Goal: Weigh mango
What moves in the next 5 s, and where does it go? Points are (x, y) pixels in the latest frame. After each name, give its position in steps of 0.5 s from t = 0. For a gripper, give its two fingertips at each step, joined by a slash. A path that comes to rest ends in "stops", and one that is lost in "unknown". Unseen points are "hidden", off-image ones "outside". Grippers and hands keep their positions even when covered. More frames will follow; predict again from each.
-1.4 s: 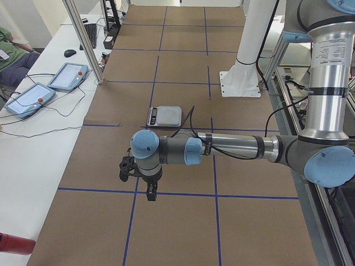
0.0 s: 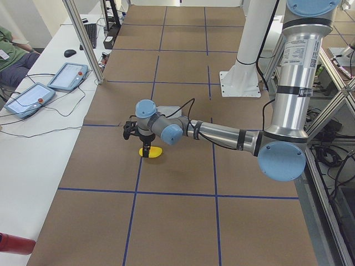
yellow mango: (150, 152) (150, 152) (150, 152) (150, 152) (152, 146) (155, 133) (159, 120) (162, 113) (163, 113) stops
black robot gripper: (145, 157)/(147, 151) (145, 155)/(147, 149) (147, 156)/(148, 150) (148, 158)/(150, 151) (151, 153)/(152, 145) (155, 139)/(156, 132) (160, 126)/(160, 119) (160, 120)/(160, 114) (155, 123)/(156, 117) (150, 126)/(151, 121) (147, 144)/(148, 138)

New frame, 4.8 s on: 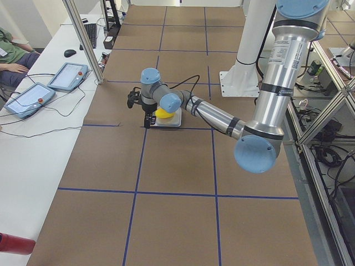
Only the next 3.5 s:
black robot gripper: (147, 128)/(148, 122) (147, 163)/(148, 157) (147, 188)/(148, 181) (148, 195)/(149, 188) (149, 201)/(150, 194) (150, 204)/(151, 197) stops

